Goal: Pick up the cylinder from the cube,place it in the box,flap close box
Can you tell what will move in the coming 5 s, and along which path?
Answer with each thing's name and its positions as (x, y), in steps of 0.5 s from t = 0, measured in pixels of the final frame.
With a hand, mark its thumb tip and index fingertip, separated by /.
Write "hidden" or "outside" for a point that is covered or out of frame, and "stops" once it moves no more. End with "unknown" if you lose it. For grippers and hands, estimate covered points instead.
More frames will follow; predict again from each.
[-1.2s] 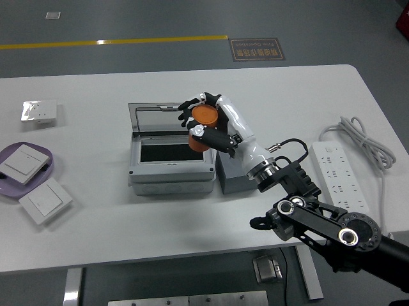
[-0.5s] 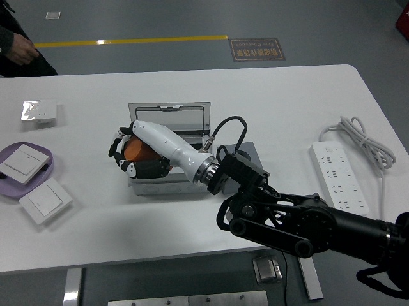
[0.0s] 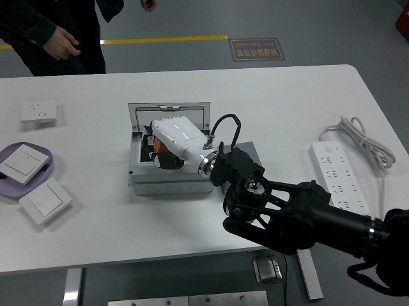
orange cylinder: (167, 147) (174, 144) (182, 147) (187, 151) (182, 152) (173, 152) (159, 159) stops
transparent hinged box lid: (170, 118) (170, 118) (170, 118) (170, 118) (170, 118) (170, 118) (170, 119) (171, 133) (171, 147) stops
white and black robot hand: (151, 156)/(144, 146) (154, 149)/(148, 136) (155, 152)/(149, 130) (153, 129)/(153, 102) (156, 105)/(162, 82) (165, 98)/(171, 79) (166, 108)/(171, 90) (167, 140)/(169, 122) (180, 125)/(181, 108) (257, 84)/(261, 70) (314, 84)/(318, 72)
human hand on the left: (78, 43)/(79, 54) (110, 61)/(111, 71) (134, 72)/(133, 82) (141, 90)/(135, 101) (139, 102)/(130, 115) (141, 101)/(130, 115) (150, 114)/(130, 138) (149, 112)/(130, 138) (122, 91)/(102, 113) (38, 38)/(32, 56) outside
human hand on the right: (144, 8)/(150, 11) outside outside outside outside (173, 140)/(177, 155) (199, 108)/(210, 136) (196, 108)/(216, 128) (191, 97)/(210, 112) (147, 58)/(152, 68) outside

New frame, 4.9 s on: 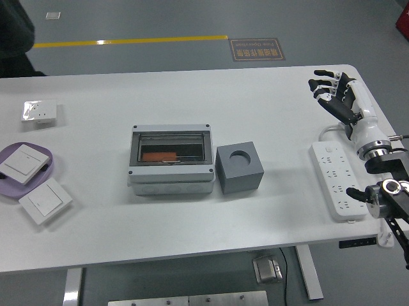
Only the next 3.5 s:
white and black robot hand: (310, 82)/(314, 73) (332, 92)/(331, 67) (336, 93)/(338, 66) (331, 88)/(335, 68) (315, 85)/(323, 71) (306, 91)/(320, 73) (321, 86)/(337, 65) (338, 71)/(356, 49)

